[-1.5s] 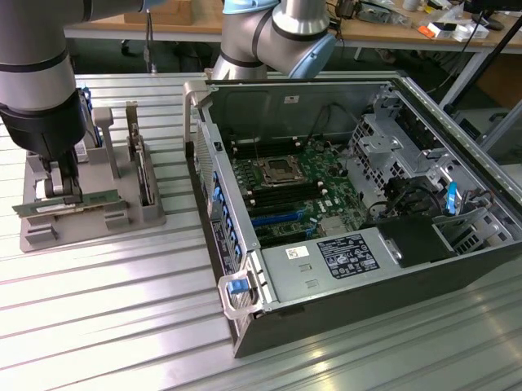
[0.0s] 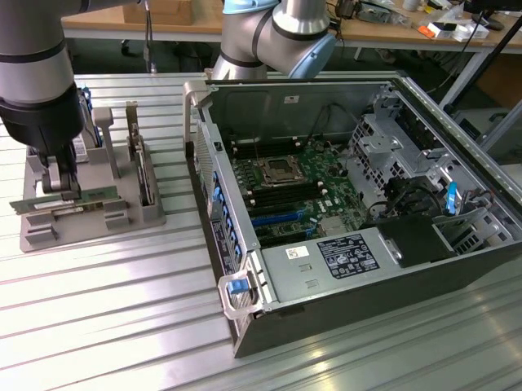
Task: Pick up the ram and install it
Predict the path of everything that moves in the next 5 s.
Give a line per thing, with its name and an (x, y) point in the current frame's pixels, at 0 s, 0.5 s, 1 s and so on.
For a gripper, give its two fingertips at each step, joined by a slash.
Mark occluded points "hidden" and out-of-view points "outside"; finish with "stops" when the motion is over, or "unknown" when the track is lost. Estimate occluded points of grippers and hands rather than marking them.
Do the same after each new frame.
green RAM stick: (65, 200) (64, 199) (64, 197) (63, 196) (62, 194) (61, 191) (60, 190) (60, 188) (59, 186) (58, 185) (57, 183)
gripper: (72, 194)/(72, 195) (72, 192)/(72, 194) (71, 191)/(71, 192) (70, 189)/(70, 190) (70, 188)/(70, 189) (69, 185)/(69, 187) (68, 183)/(68, 185) (67, 182)/(67, 183) (66, 180)/(66, 181) (66, 178)/(66, 179) (64, 174)/(64, 175)

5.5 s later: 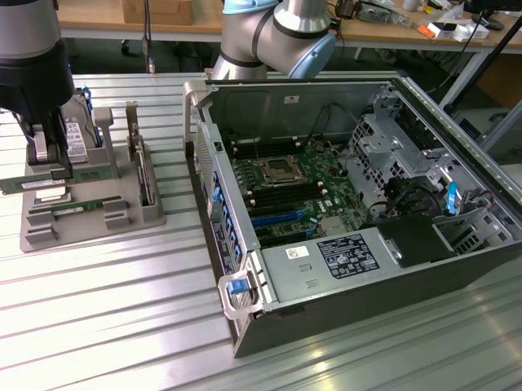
green RAM stick: (55, 180) (55, 179) (54, 177) (53, 175) (52, 173) (51, 173) (50, 171) (50, 170) (48, 167) stops
gripper: (63, 173)/(63, 174) (63, 172)/(63, 173) (62, 170)/(62, 171) (61, 168)/(61, 170) (60, 166)/(60, 167) (60, 164)/(60, 166) (59, 163)/(59, 164) (59, 162)/(59, 163) (58, 160)/(58, 161) stops

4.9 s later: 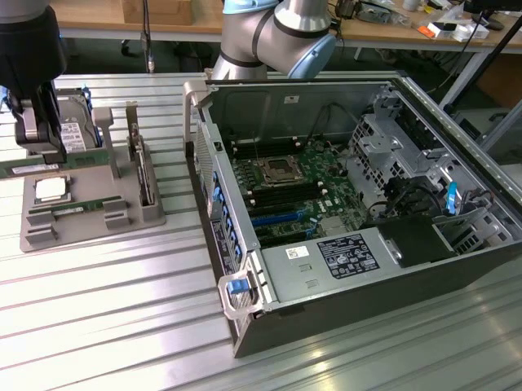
green RAM stick: (47, 165) (46, 163) (46, 162) (45, 160) (44, 158) (43, 156) (42, 154) (41, 152) (40, 151) stops
gripper: (57, 157)/(57, 158) (56, 156)/(56, 157) (55, 154)/(55, 155) (54, 152)/(55, 153) (53, 150)/(53, 151) (52, 147)/(52, 149) (52, 146)/(52, 147) (51, 144)/(51, 145) (50, 142)/(50, 144) stops

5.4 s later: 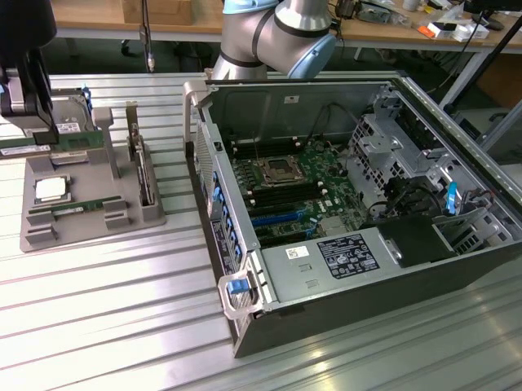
green RAM stick: (38, 147) (37, 145) (36, 143) (35, 142) (34, 141) (33, 138) (32, 136) (31, 133) (30, 131) (29, 129) (28, 127)
gripper: (48, 138)/(48, 139) (48, 136)/(48, 138) (47, 135)/(47, 136) (47, 134)/(47, 135) (46, 132)/(46, 133) (45, 130)/(45, 131) (44, 128)/(44, 129) (43, 126)/(43, 127) (42, 122)/(42, 124) (41, 120)/(41, 121) (40, 118)/(40, 119)

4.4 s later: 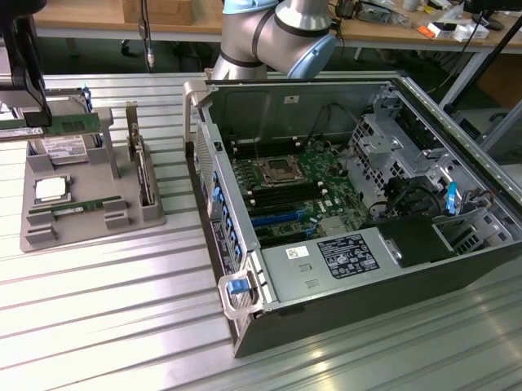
green RAM stick: (29, 129) (28, 127) (27, 126) (27, 125) (26, 123) (25, 121) (28, 121) (35, 120) (43, 120) (52, 119) (61, 119)
gripper: (41, 120)/(41, 122) (40, 118)/(40, 120) (39, 117)/(39, 118) (39, 116)/(39, 117) (38, 113)/(38, 115) (37, 112)/(37, 113) (38, 112)/(38, 113) (47, 112)/(47, 113) (55, 111)/(55, 113) (65, 111)/(65, 112) (73, 110)/(73, 112)

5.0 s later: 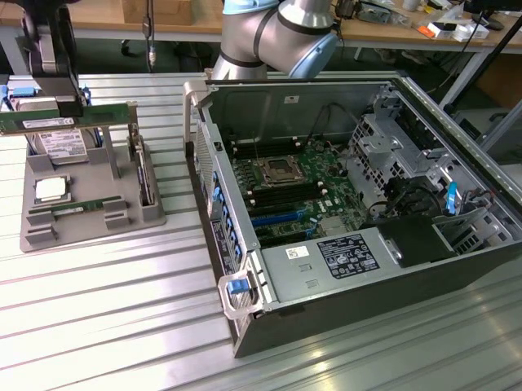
green RAM stick: (61, 119) (68, 118) (76, 118) (83, 117) (90, 117) (98, 117) (106, 117) (114, 116) (123, 116) (132, 116) (140, 116)
gripper: (73, 110)/(73, 112) (79, 110)/(80, 111) (87, 110)/(87, 111) (93, 110)/(94, 111) (100, 109)/(100, 110) (107, 109)/(107, 110) (113, 109)/(114, 110) (122, 108)/(122, 109) (132, 108)/(132, 109) (140, 107)/(140, 109) (149, 107)/(149, 108)

